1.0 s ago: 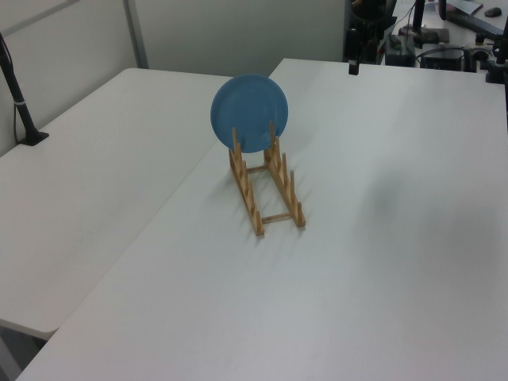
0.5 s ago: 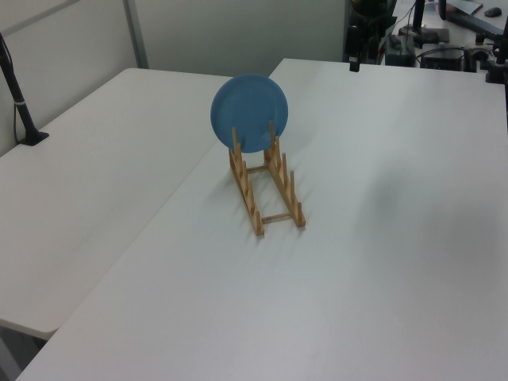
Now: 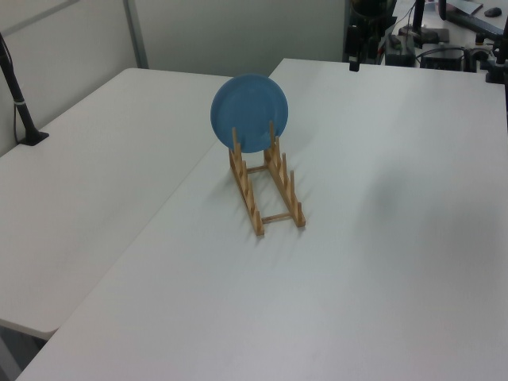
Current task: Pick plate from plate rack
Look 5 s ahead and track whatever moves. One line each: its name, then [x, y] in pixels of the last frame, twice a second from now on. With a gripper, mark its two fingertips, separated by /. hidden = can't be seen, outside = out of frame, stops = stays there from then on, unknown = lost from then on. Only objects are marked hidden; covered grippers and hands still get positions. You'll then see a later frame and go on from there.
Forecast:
blue plate: [249, 113] [249, 113] [249, 113] [249, 113] [249, 113] [249, 113] [249, 113] [249, 113] [244, 111] [239, 96] [243, 47]
gripper: [371, 59]/[354, 71] [371, 58]/[354, 70] [347, 53]/[331, 64] [309, 28]/[298, 51] [279, 51]/[271, 77] [267, 56]/[261, 78] [264, 66]/[259, 85] [260, 71]/[257, 81] [257, 76]/[257, 78] [255, 62]/[254, 64] [263, 14]/[262, 16]

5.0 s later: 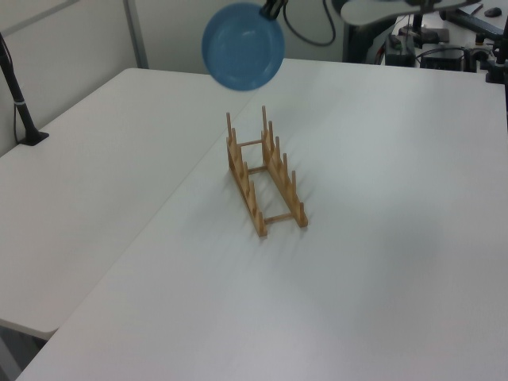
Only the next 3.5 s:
blue plate: [243, 47] [264, 36] [301, 77] [332, 127] [332, 149] [332, 163] [331, 166] [331, 167]
gripper: [264, 13]/[263, 16] [291, 10]/[290, 11] [335, 63]/[333, 63] [350, 108]/[349, 108] [347, 130]/[346, 130] [348, 145]/[346, 146] [352, 142]/[343, 146] [354, 100]/[343, 111]

